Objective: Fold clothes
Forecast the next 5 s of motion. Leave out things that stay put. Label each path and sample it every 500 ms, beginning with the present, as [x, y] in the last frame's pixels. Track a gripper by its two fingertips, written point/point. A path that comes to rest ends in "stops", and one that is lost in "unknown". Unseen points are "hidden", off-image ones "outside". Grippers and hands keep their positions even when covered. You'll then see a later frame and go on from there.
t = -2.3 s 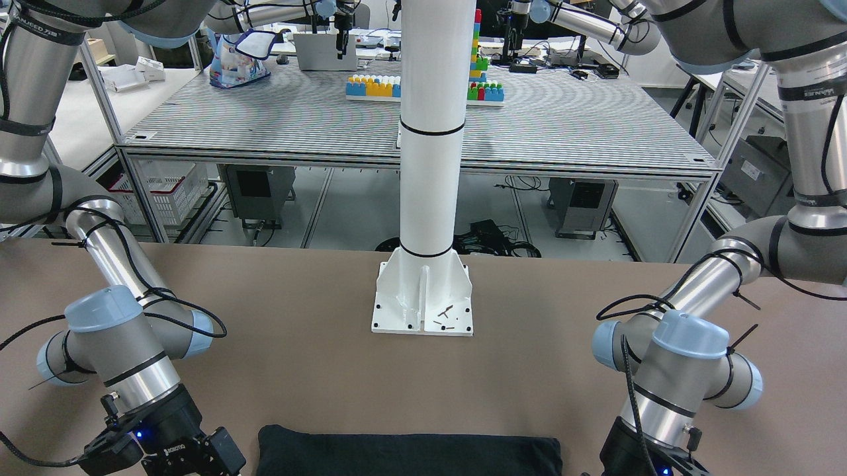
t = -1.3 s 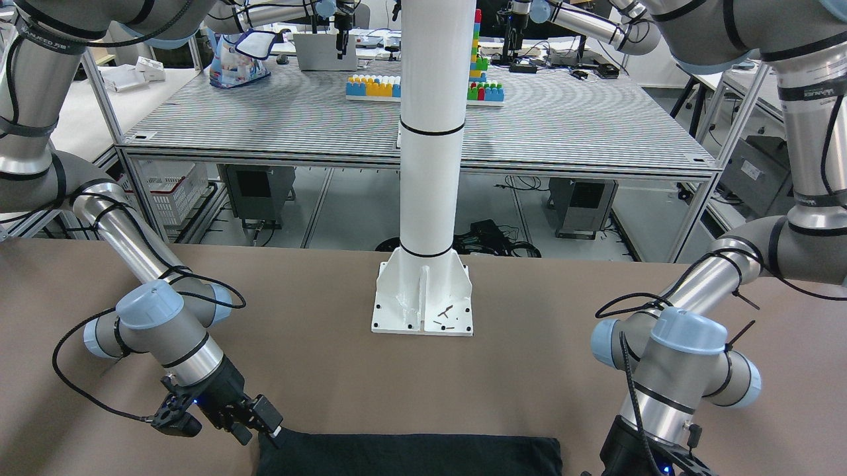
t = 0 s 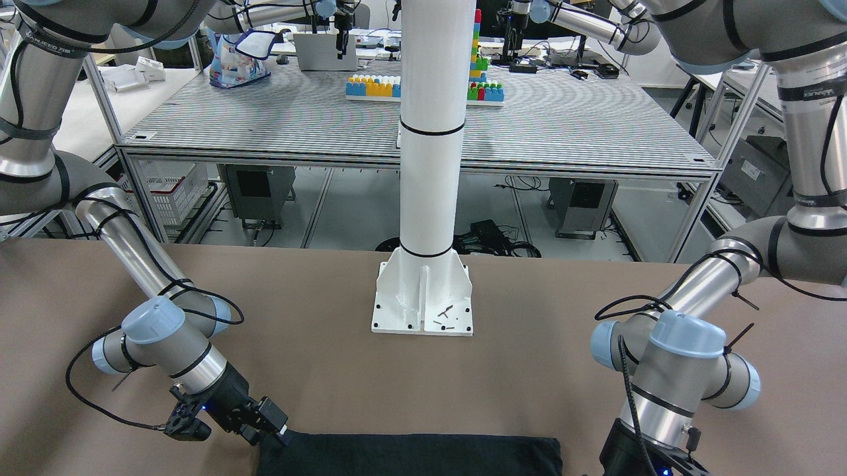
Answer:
black garment: [409, 460] [409, 460] [409, 460] [409, 460] [403, 457] [397, 453] [385, 432] [386, 422] stops
left gripper: [287, 438]/[263, 446] [287, 436]/[269, 443] [287, 435]/[275, 441] [287, 434]/[281, 439] [286, 420]/[281, 425] [285, 404]/[281, 409] [331, 349]/[328, 353] [350, 327]/[347, 331] [353, 324]/[347, 329] [343, 338]/[327, 346] [333, 353]/[307, 363]

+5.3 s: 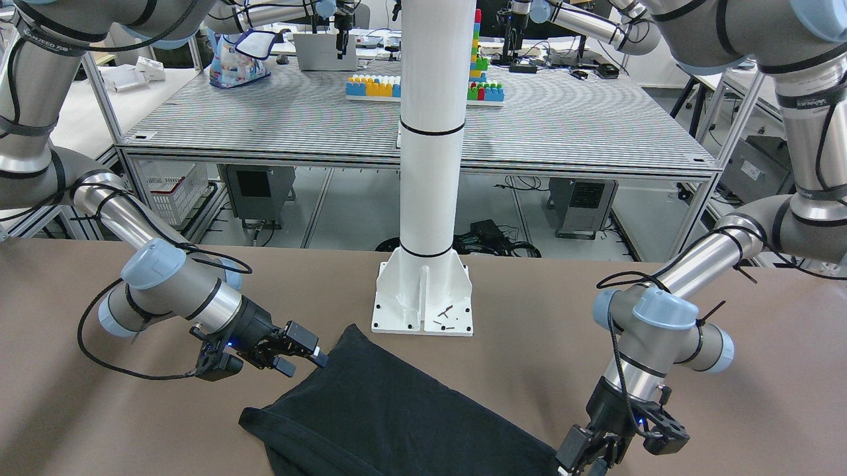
right gripper: [561, 471]/[593, 475] [559, 466]/[591, 472] [557, 461]/[589, 469] [556, 458]/[588, 467] [557, 459]/[585, 467] [556, 455]/[574, 461] [556, 452]/[563, 456] [562, 464]/[567, 466] [566, 473]/[572, 475] outside outside

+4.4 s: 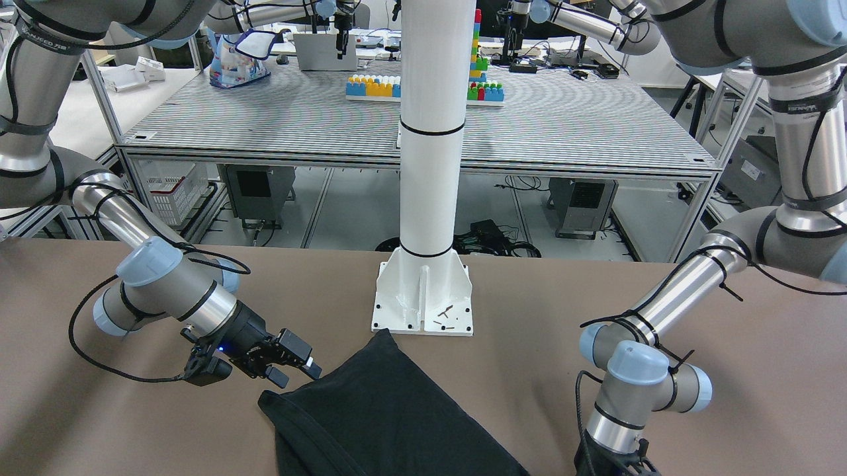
black garment: [381, 423] [383, 426] [390, 431] [397, 435] stops
left gripper: [318, 376]/[286, 386] [318, 376]/[286, 386] [318, 376]/[286, 386] [318, 377]/[286, 386] [315, 381]/[282, 391] [302, 399]/[262, 413] outside outside outside outside outside

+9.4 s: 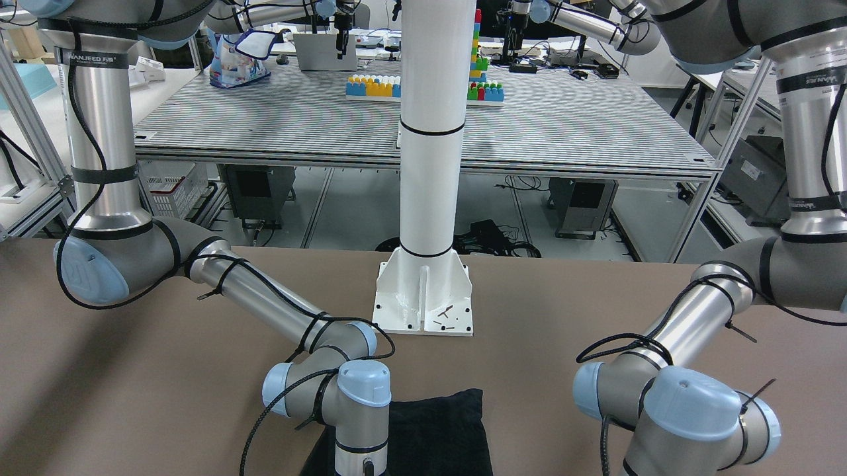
black garment: [401, 439] [401, 439] [401, 439] [400, 439] [395, 441] [390, 443] stops

